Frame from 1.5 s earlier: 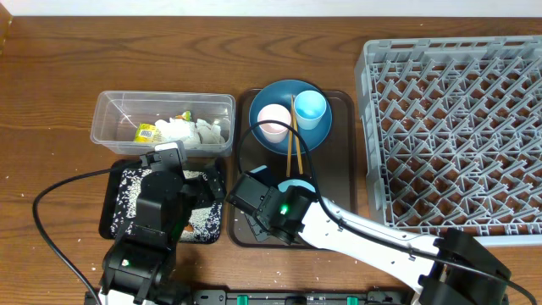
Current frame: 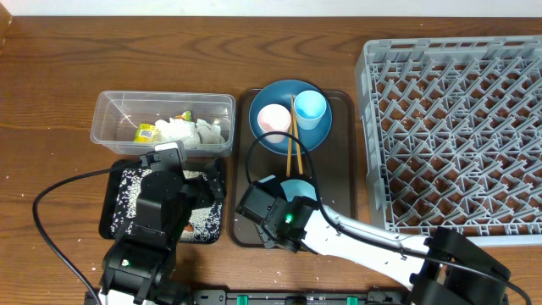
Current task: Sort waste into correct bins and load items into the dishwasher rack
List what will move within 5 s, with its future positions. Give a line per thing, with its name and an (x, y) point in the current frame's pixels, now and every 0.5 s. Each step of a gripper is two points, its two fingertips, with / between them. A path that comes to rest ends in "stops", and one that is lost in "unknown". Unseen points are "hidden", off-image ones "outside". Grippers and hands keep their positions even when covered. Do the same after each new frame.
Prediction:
light blue bowl: (296, 201) (295, 203) (294, 206) (288, 207) (286, 193) (298, 171) (331, 140) (365, 109) (388, 92) (397, 97) (400, 110)
right gripper: (270, 217)/(285, 200) (270, 216)/(283, 202) (270, 216)/(280, 204) (268, 215)/(275, 206) (272, 203)/(279, 194) (290, 183)/(296, 174) (326, 151)/(330, 143) (362, 118)/(364, 113) (389, 100)/(390, 95) (403, 103)/(405, 98) (428, 111)/(427, 103)

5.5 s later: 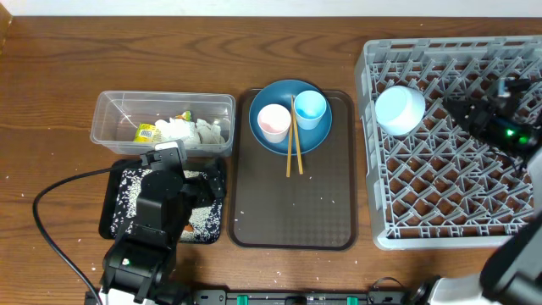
wooden chopstick: (296, 135) (296, 135) (296, 135) (296, 135) (296, 135) (295, 135) (289, 131) (315, 137) (350, 145) (385, 152) (387, 160)
right gripper: (445, 108)/(445, 101) (432, 129)/(432, 122) (356, 154)/(356, 146) (314, 164)/(314, 153) (299, 162)/(309, 155) (295, 161)/(304, 157) (296, 160)/(301, 158) (323, 166)/(327, 164) (356, 173)/(360, 172) (389, 181)/(393, 180) (390, 187)/(395, 186)

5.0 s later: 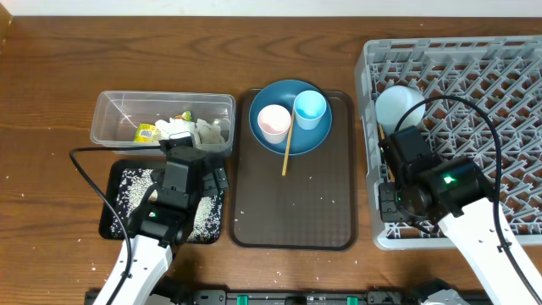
wooden chopstick: (387, 160) (392, 161) (430, 141) (452, 127) hidden hidden (432, 152) stops
right gripper: (390, 187)/(395, 186) (394, 187)/(398, 186) (427, 170)/(431, 169) (443, 159)/(448, 159) (425, 164)/(430, 162) (399, 169)/(401, 159) (359, 166)/(359, 158) (319, 159)/(320, 152) (290, 161)/(296, 152) (282, 162)/(294, 158) (283, 163)/(291, 160)

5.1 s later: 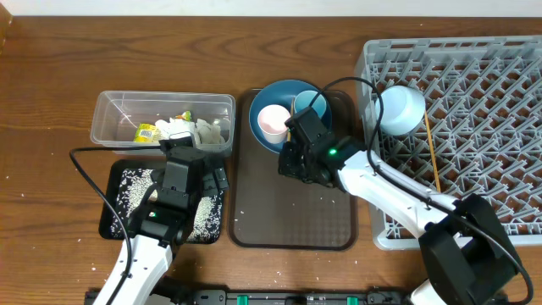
wooden chopstick: (289, 138) (287, 136) (291, 122) (346, 124) (405, 128) (440, 125) (447, 123) (446, 123) hidden hidden (418, 147)
right gripper: (283, 163)/(290, 160) (284, 163)/(289, 161) (292, 155)/(296, 154) (347, 158)/(351, 157) (401, 161)/(406, 161) (435, 156)/(439, 156) (444, 150)/(449, 150) (439, 148)/(444, 148) (421, 149)/(431, 148) (406, 157)/(414, 151) (347, 160)/(349, 152)

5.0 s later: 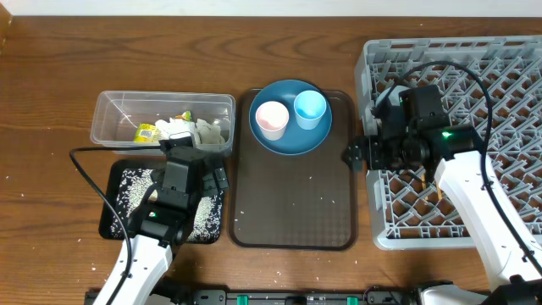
pink cup: (272, 120) (272, 120) (272, 120) (272, 120) (272, 120) (272, 120) (272, 120) (273, 122) (275, 125) (273, 108) (305, 150)
left gripper: (211, 164)/(213, 180) (218, 159)/(222, 174) (251, 153)/(252, 161) (277, 140)/(279, 147) (278, 110)/(281, 121) (273, 109)/(273, 121) (268, 108)/(273, 122) (264, 113)/(272, 124) (265, 121)/(270, 125) (262, 108)/(266, 110) (283, 141)/(284, 147)
right gripper: (343, 160)/(345, 152) (329, 151)/(330, 146) (334, 152)/(335, 147) (335, 153)/(337, 148) (337, 153)/(338, 148) (340, 153)/(341, 147) (341, 153)/(341, 147) (341, 154)/(342, 148) (342, 155)/(343, 149) (345, 156)/(346, 150) (340, 175)/(342, 169)

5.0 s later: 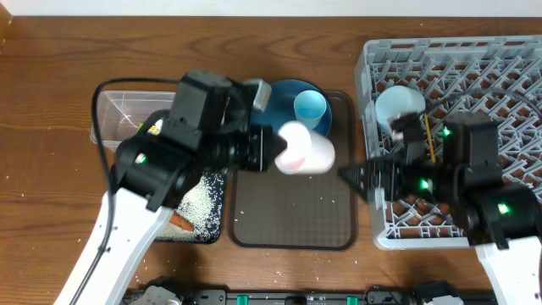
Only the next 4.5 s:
pink cup: (305, 150) (311, 193) (332, 214) (337, 218) (338, 218) (337, 214) (341, 201) (348, 182) (399, 165) (410, 162)
left gripper: (283, 141)/(284, 147) (293, 179)/(292, 185) (318, 195)/(316, 200) (324, 198)/(321, 204) (324, 200)/(321, 206) (320, 202)/(318, 208) (304, 193)/(303, 203) (274, 176)/(273, 187) (266, 171)/(264, 185) (268, 170)/(265, 187)
right gripper: (340, 175)/(342, 169) (341, 232)/(356, 200) (343, 258)/(359, 204) (344, 258)/(355, 201) (345, 253)/(351, 198) (344, 245)/(351, 194) (344, 229)/(353, 184) (347, 205)/(364, 173) (389, 183)/(407, 156) (403, 176)/(419, 155)

